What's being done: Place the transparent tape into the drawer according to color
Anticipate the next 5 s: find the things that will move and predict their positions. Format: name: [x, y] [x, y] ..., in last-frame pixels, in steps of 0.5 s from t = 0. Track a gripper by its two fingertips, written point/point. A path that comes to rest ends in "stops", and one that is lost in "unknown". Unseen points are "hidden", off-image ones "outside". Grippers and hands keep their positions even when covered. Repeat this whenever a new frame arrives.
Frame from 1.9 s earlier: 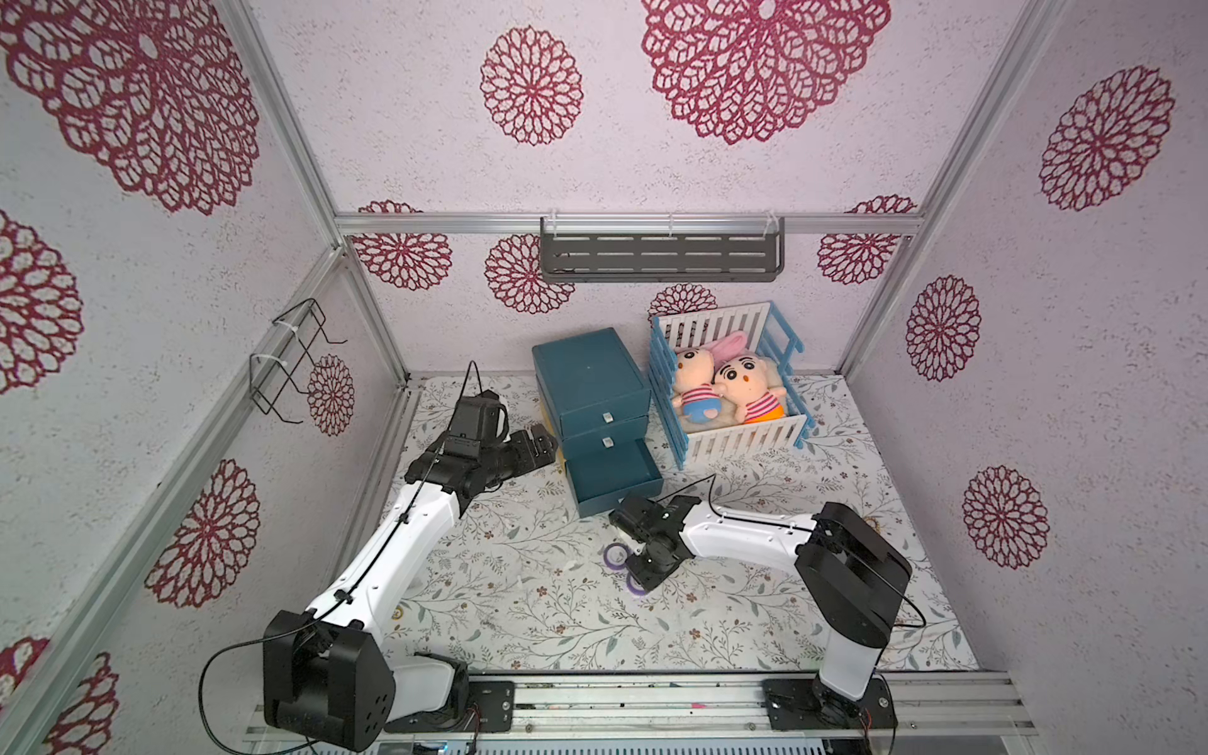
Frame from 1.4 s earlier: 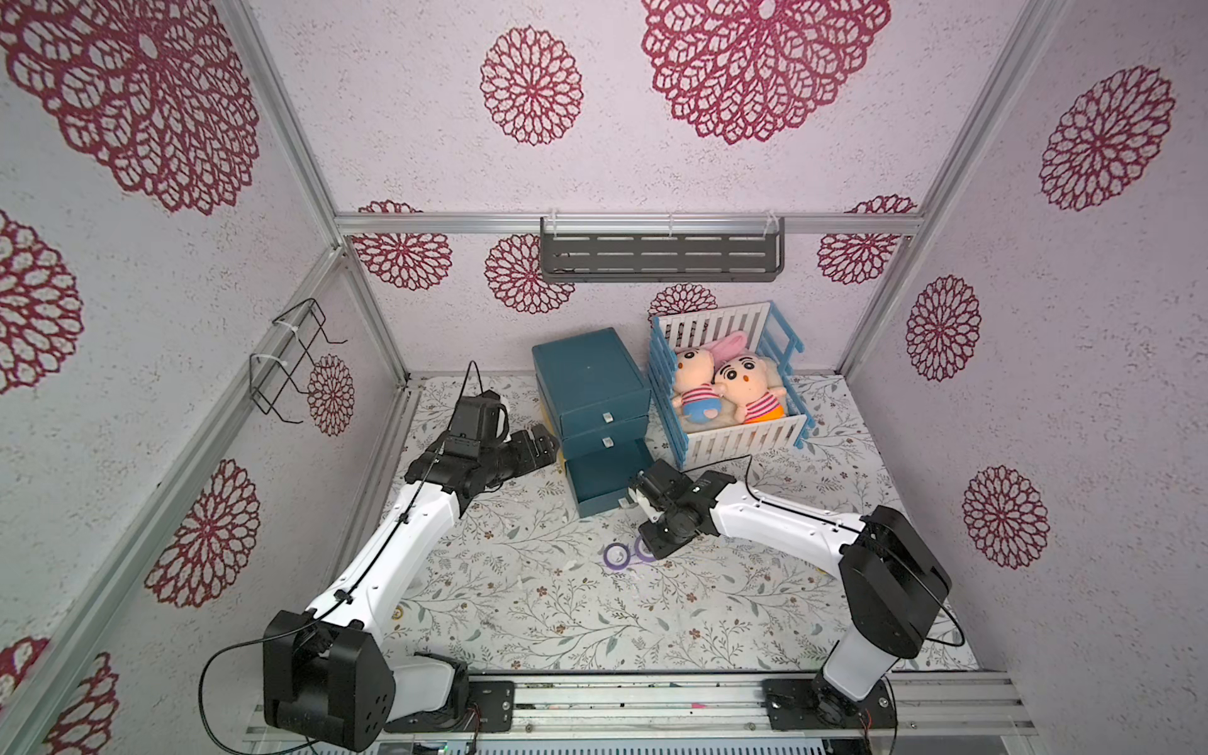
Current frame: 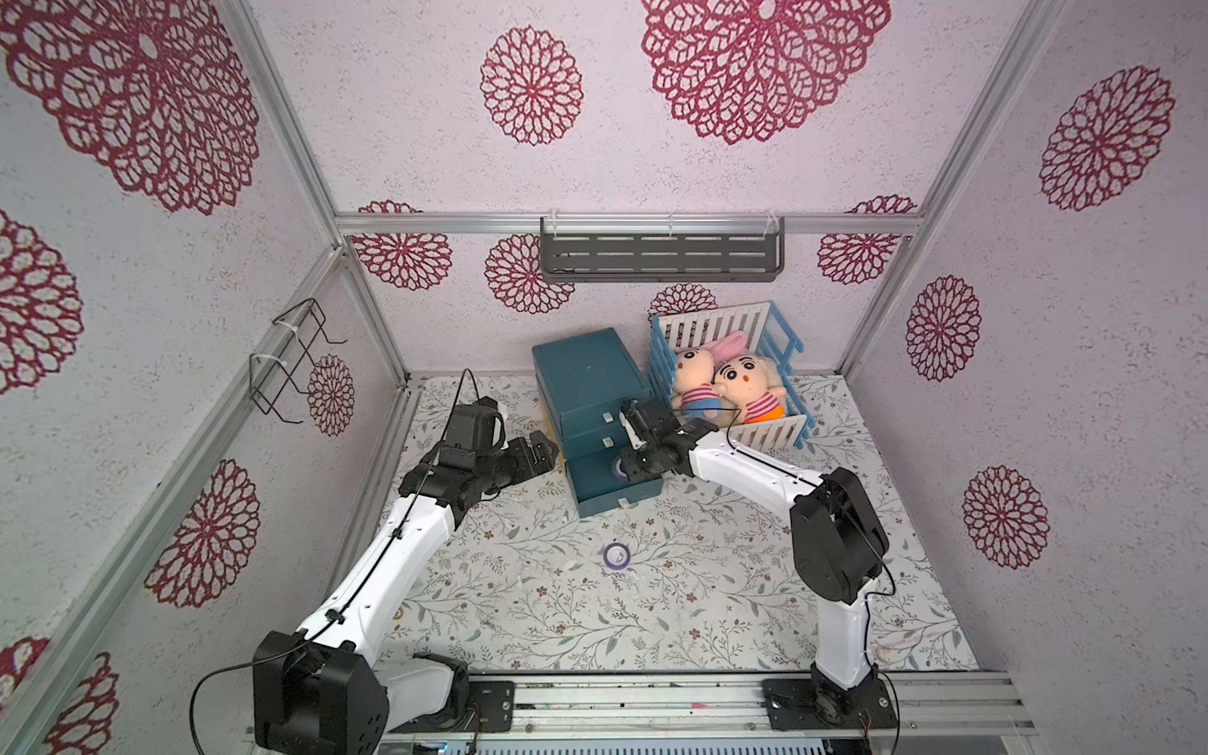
robot's left gripper: [516, 466]/[556, 449] [522, 475]/[562, 458] [549, 505]/[594, 497] [580, 535]/[626, 538] [601, 541]/[641, 552] [614, 556]/[646, 568] [617, 560]/[643, 571] [619, 555]/[643, 566] [621, 560]/[637, 568] stops
robot's right gripper: [631, 464]/[638, 462] [626, 467]/[645, 461] [634, 473]/[662, 465] [666, 491]/[698, 484] [700, 509]/[732, 508] [709, 507]/[739, 507] stops

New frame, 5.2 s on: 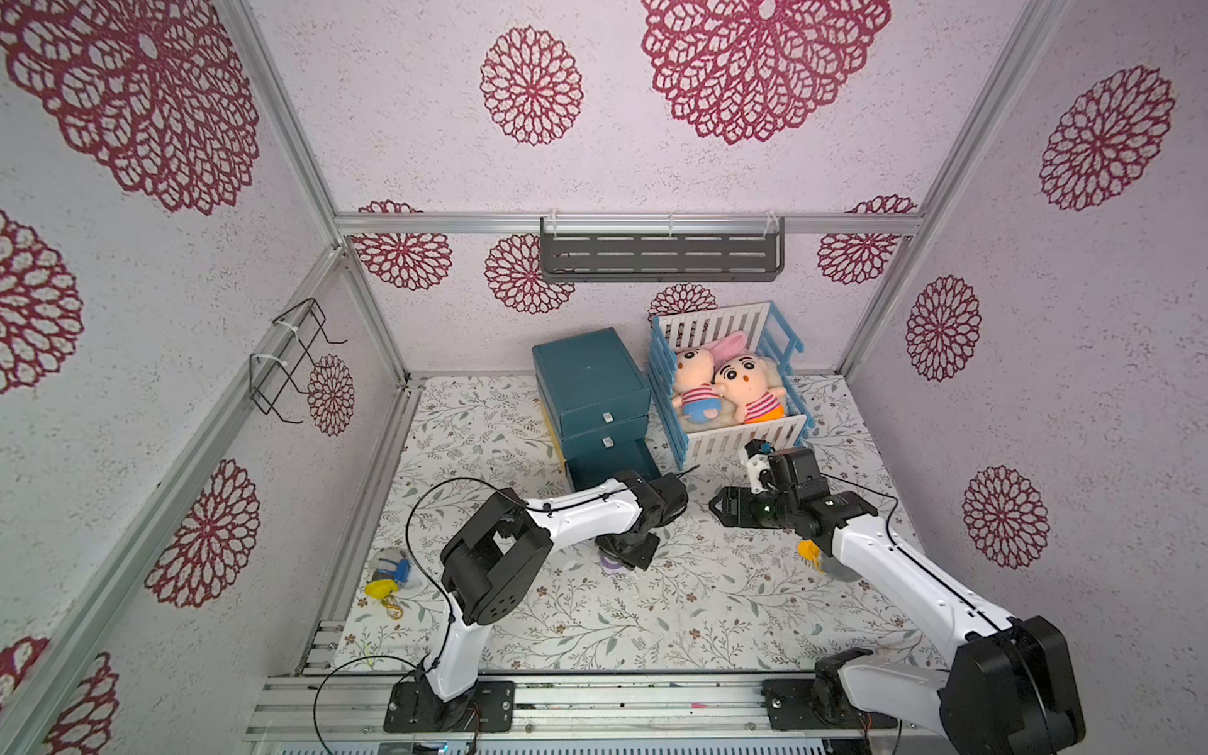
purple tape ring: [613, 555] hidden hidden hidden hidden [597, 493] stops
robot's left gripper: [618, 558]/[625, 562] [624, 529]/[631, 532] [618, 486]/[626, 489] [611, 471]/[618, 474] [607, 477]/[614, 480] [594, 478]/[622, 487] [583, 446]/[628, 457] [548, 419]/[599, 422] [531, 391]/[577, 385] [541, 400]/[571, 394] [546, 400]/[569, 396]
robot's right gripper: [710, 506]/[740, 507] [710, 508]/[740, 509] [711, 506]/[740, 508] [710, 504]/[739, 506] [710, 504]/[739, 506] [708, 504]/[738, 506] [688, 510]/[719, 510] [661, 517]/[691, 513] [648, 522]/[679, 517] [642, 521]/[671, 516] [630, 520]/[657, 514]

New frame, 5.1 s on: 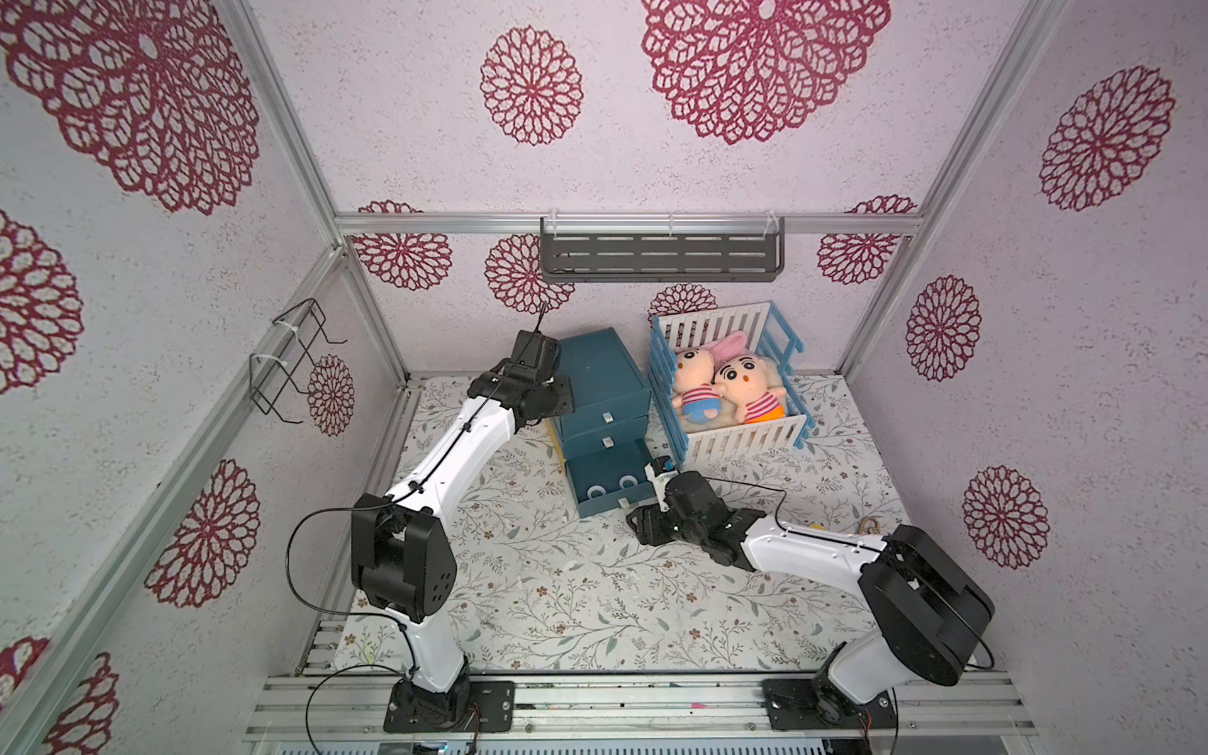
teal drawer: [613, 478] [613, 478] [613, 478] [613, 476] [609, 465] [606, 456] [602, 447] stops
robot's left gripper: [546, 400]/[569, 396] [548, 400]/[569, 396] [549, 401]/[569, 397] [551, 401]/[570, 397] [551, 401]/[569, 397] [552, 401]/[569, 397] [552, 401]/[569, 398] [552, 401]/[568, 398] [549, 402]/[571, 398] [507, 403]/[556, 394] [463, 448]/[515, 441]
robot's right gripper: [627, 520]/[653, 514] [617, 516]/[642, 509] [612, 501]/[636, 496] [610, 499]/[632, 494] [602, 485]/[624, 479] [597, 477]/[619, 472] [593, 463]/[615, 459] [590, 459]/[612, 455] [599, 470]/[624, 465] [625, 463]/[668, 453] [729, 439]/[778, 441]

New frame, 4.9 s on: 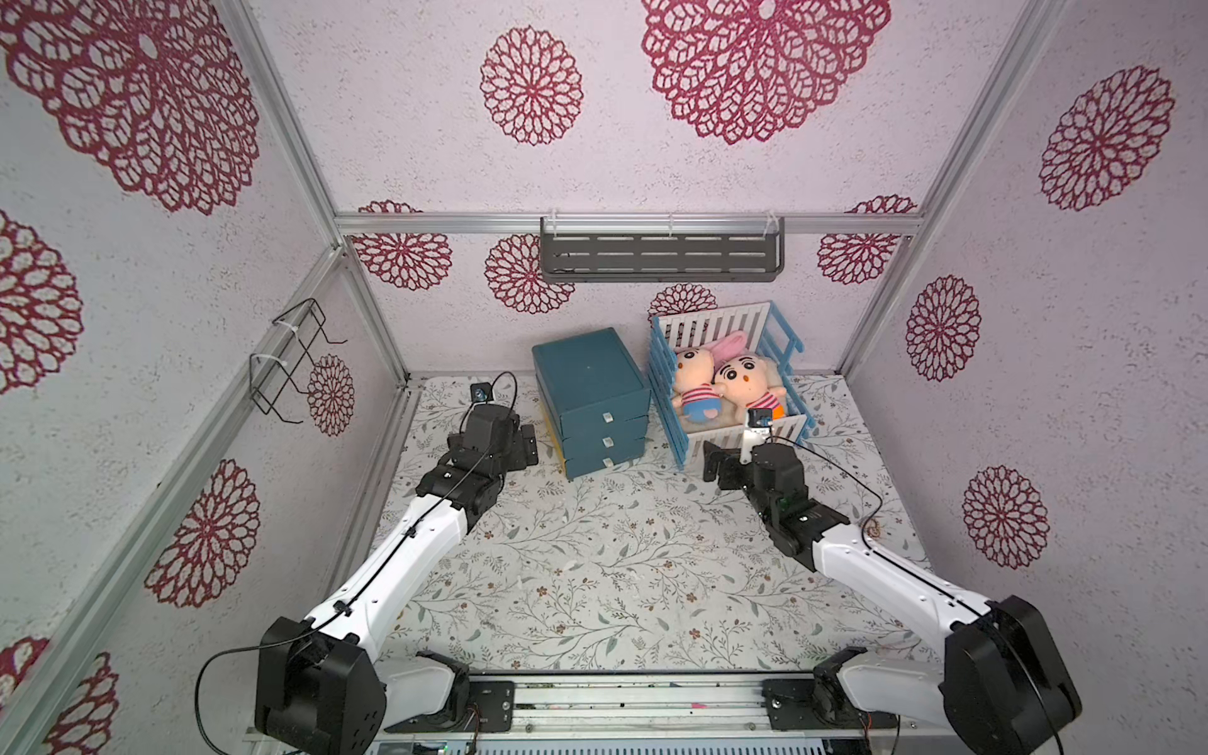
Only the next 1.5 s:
robot's left gripper: [472, 439]/[523, 432] [433, 452]/[483, 444] [421, 466]/[469, 457] [412, 475]/[459, 462]
robot's right gripper: [705, 445]/[752, 443] [770, 463]/[820, 471] [770, 474]/[820, 480] [778, 470]/[829, 478]

